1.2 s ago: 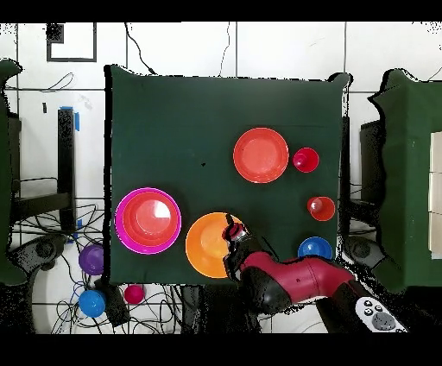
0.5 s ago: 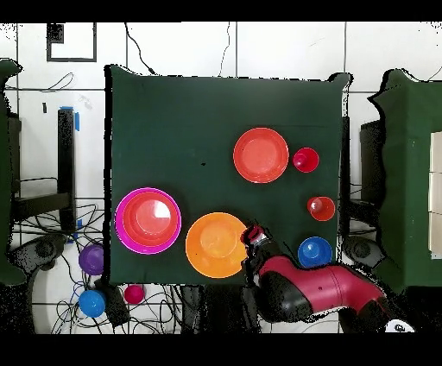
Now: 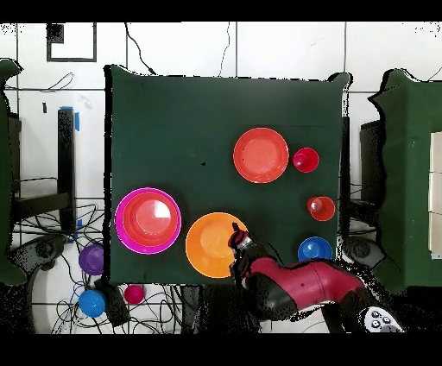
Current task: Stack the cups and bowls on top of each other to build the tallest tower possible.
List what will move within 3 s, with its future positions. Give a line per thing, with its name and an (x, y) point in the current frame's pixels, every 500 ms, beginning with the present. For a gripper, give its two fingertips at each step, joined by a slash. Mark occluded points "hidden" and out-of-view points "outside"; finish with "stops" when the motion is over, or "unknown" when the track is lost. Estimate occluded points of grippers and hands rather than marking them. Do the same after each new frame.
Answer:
small red cup: (239, 240) (230, 242) (229, 242) (248, 241) (244, 242) (237, 244) (240, 244)
gripper: (240, 225)/(249, 233) (221, 228)/(231, 235) (228, 226)/(237, 233) (253, 224)/(261, 232) (244, 227)/(253, 234) (235, 229)/(245, 236) (240, 229)/(249, 236)

